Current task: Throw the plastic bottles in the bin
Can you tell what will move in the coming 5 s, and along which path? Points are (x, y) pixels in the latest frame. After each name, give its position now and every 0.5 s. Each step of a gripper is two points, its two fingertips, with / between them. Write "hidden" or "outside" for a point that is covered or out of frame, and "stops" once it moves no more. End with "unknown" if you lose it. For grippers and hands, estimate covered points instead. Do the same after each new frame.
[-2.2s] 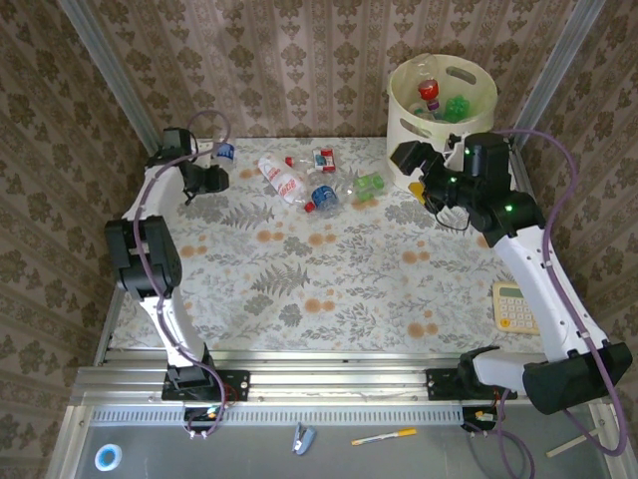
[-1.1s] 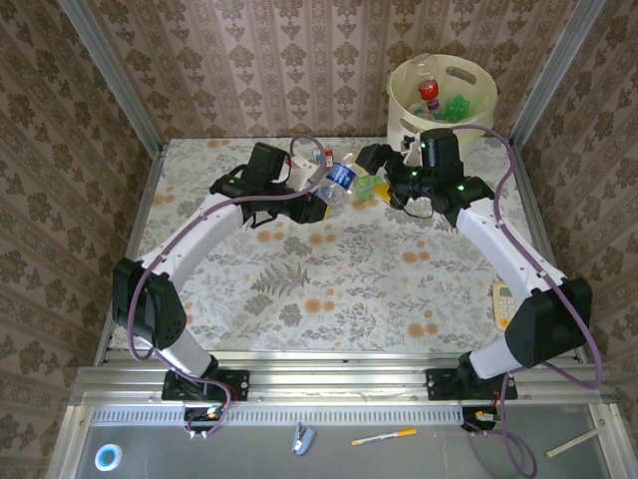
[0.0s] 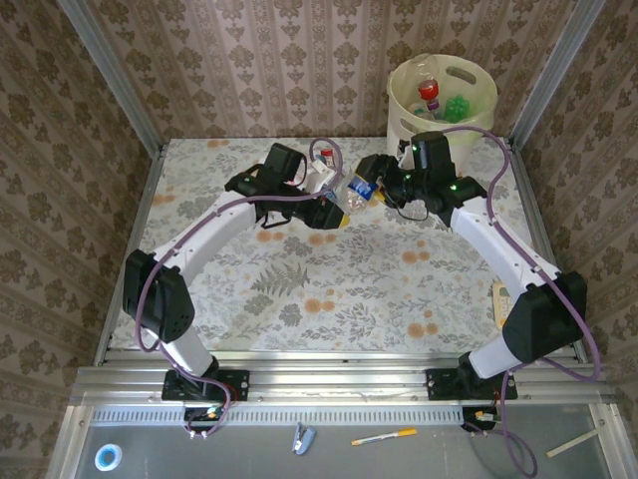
Pepsi bottle with blue cap: (359, 192) (370, 207) (407, 237) (426, 262) (434, 236) (425, 119) (426, 101) stops
robot's left gripper: (342, 218)/(346, 221) (344, 202)/(361, 213) (315, 170)/(334, 177) (292, 168)/(314, 171) (281, 173)/(304, 175) (264, 195)/(288, 192) (257, 202)/(283, 197) (255, 207)/(281, 198) (265, 209)/(289, 195) (276, 207)/(297, 193) (280, 201)/(297, 189)
robot's right gripper: (356, 172)/(370, 187) (366, 190)/(378, 203) (408, 221)/(416, 236) (429, 253)/(435, 268) (449, 210)/(450, 227) (474, 94)/(472, 131) (472, 116)/(475, 152) (464, 127)/(470, 162) (464, 132)/(470, 166) (461, 147)/(467, 181) (461, 151)/(467, 184)

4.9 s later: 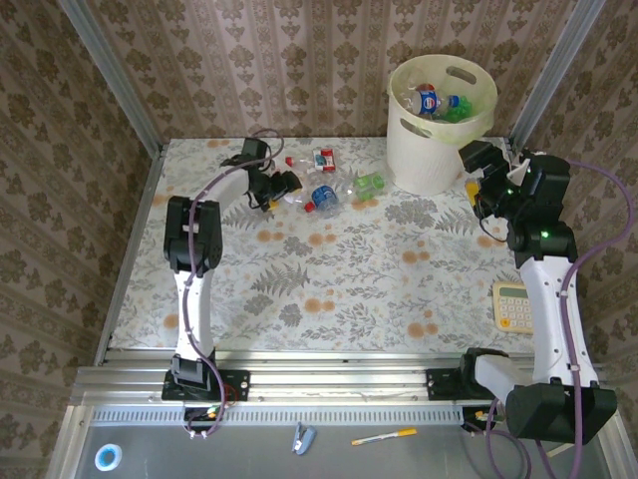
white-label bottle with red cap: (285, 182) (286, 190) (288, 199) (289, 208) (288, 210) (286, 212) (285, 215) (286, 213) (298, 195) (317, 188) (332, 195)
clear bottle with red cap and red-teal label: (312, 161) (319, 160) (325, 159) (332, 158) stops
robot's left gripper: (279, 203)/(297, 190) (283, 201)/(295, 193) (281, 203)/(284, 201) (272, 217)/(272, 217) (268, 219)/(270, 218) (249, 227)/(272, 223) (261, 233)/(278, 231) (269, 234)/(275, 233) (268, 210)/(272, 209) (318, 216)/(321, 216) (330, 223)/(333, 223)
robot's right gripper: (461, 151)/(468, 183) (460, 154)/(467, 187) (459, 157)/(466, 190) (454, 162)/(461, 195) (399, 182)/(413, 211) (371, 194)/(389, 220) (371, 194)/(389, 220) (367, 194)/(386, 219) (355, 191)/(375, 215) (343, 182)/(361, 202) (347, 182)/(359, 193)

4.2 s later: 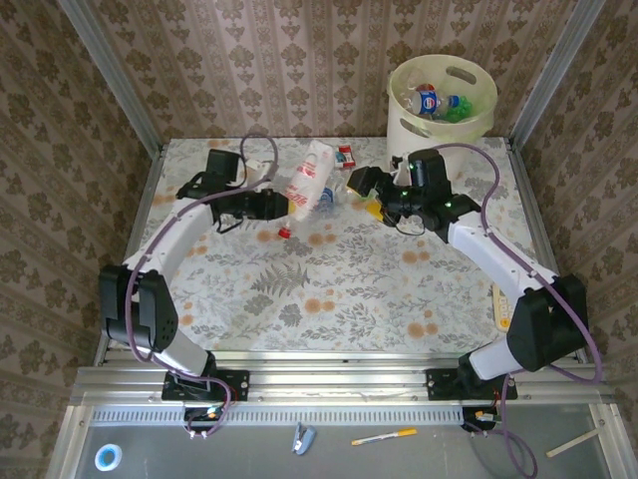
white-label bottle with red cap: (308, 185) (323, 191) (338, 197) (353, 204) (354, 207) (382, 229) (422, 263) (432, 262) (457, 85) (465, 70) (468, 95)
robot's left gripper: (287, 208)/(291, 208) (324, 219)/(327, 219) (331, 224)/(333, 225) (333, 225)/(335, 224) (331, 228)/(336, 227) (310, 190)/(326, 191) (301, 170)/(322, 174) (295, 169)/(317, 172) (283, 182)/(307, 183) (275, 200)/(302, 197) (280, 198)/(308, 194)
robot's right gripper: (347, 185)/(366, 206) (344, 183)/(361, 199) (349, 182)/(359, 192) (357, 187)/(367, 197) (362, 194)/(365, 196) (393, 215)/(395, 219) (437, 253)/(439, 258) (448, 254)/(449, 259) (501, 6)/(497, 45) (481, 79)/(485, 117) (472, 105)/(479, 140)

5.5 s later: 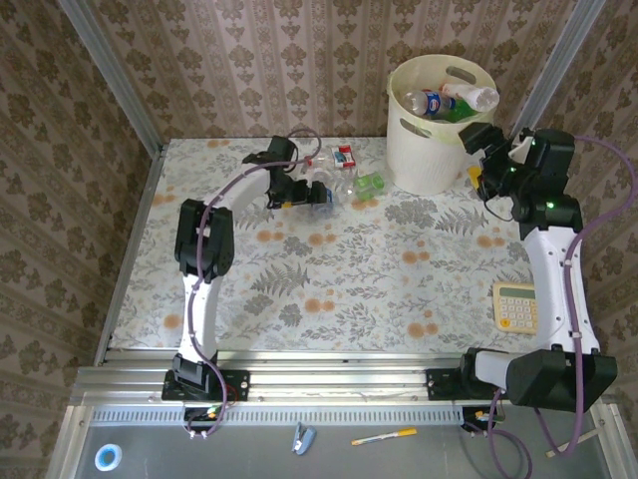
blue-label water bottle: (321, 193) (320, 187) (316, 190) (313, 198) (327, 204) (341, 211) (353, 218) (358, 224) (368, 231) (397, 251) (414, 272)
robot's left gripper: (293, 204)/(321, 201) (299, 203)/(326, 199) (302, 210)/(316, 208) (297, 220)/(311, 220) (321, 226)/(331, 228) (336, 235)/(343, 236) (339, 237)/(347, 239) (339, 229)/(353, 236) (327, 198)/(344, 207) (318, 183)/(338, 193) (313, 180)/(335, 189)
robot's right gripper: (460, 134)/(469, 167) (453, 144)/(462, 176) (450, 149)/(460, 181) (415, 165)/(428, 194) (359, 189)/(378, 212) (352, 189)/(371, 209) (356, 196)/(369, 209) (359, 202)/(371, 214) (370, 208)/(382, 221) (406, 229)/(416, 245) (425, 254)/(433, 272)

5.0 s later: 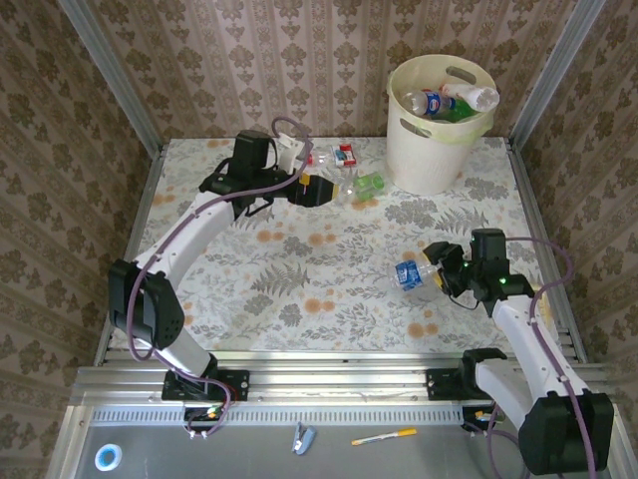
blue-label water bottle: (414, 272) (418, 293) (419, 302) (419, 288) (427, 223) (439, 124) (445, 102) (444, 113) stops
robot's left gripper: (313, 180)/(335, 189) (307, 175)/(331, 185) (298, 174)/(323, 182) (298, 174)/(322, 182) (291, 173)/(316, 180) (291, 176)/(316, 180) (289, 182)/(314, 184) (293, 184)/(318, 185) (303, 175)/(325, 179) (308, 177)/(329, 183) (311, 178)/(331, 184)
robot's right gripper: (425, 254)/(433, 272) (428, 274)/(436, 293) (429, 284)/(436, 303) (429, 284)/(437, 303) (432, 225)/(439, 245) (478, 20)/(481, 61) (469, 60)/(478, 98) (465, 71)/(475, 108) (464, 84)/(477, 118) (457, 119)/(472, 152) (451, 138)/(465, 170)

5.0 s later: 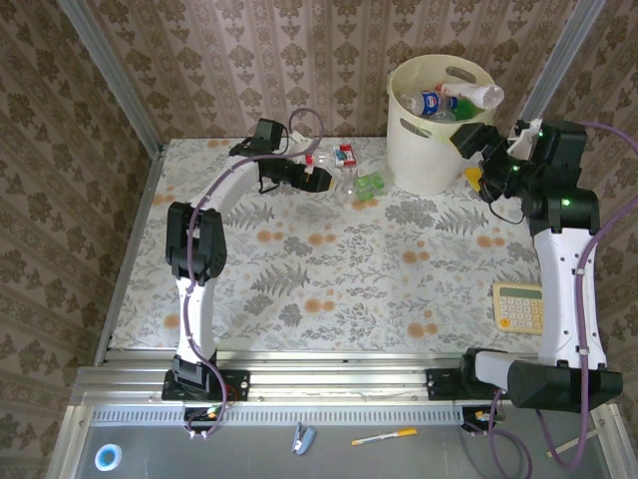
green-label clear bottle: (365, 187) (365, 187) (365, 187) (366, 187) (366, 187) (351, 186) (331, 183) (325, 183) stops
robot's left gripper: (311, 178)/(331, 184) (321, 182)/(341, 188) (327, 186)/(347, 193) (332, 194)/(349, 202) (339, 198)/(347, 202) (342, 205)/(344, 207) (331, 215)/(335, 217) (309, 192)/(332, 185) (307, 197)/(331, 179) stops
robot's right gripper: (451, 138)/(465, 170) (445, 147)/(459, 178) (444, 156)/(459, 187) (442, 161)/(457, 193) (441, 165)/(456, 197) (439, 176)/(453, 207) (430, 191)/(445, 222) (428, 190)/(443, 220) (427, 189)/(443, 219) (424, 190)/(439, 219) (418, 191)/(433, 219)

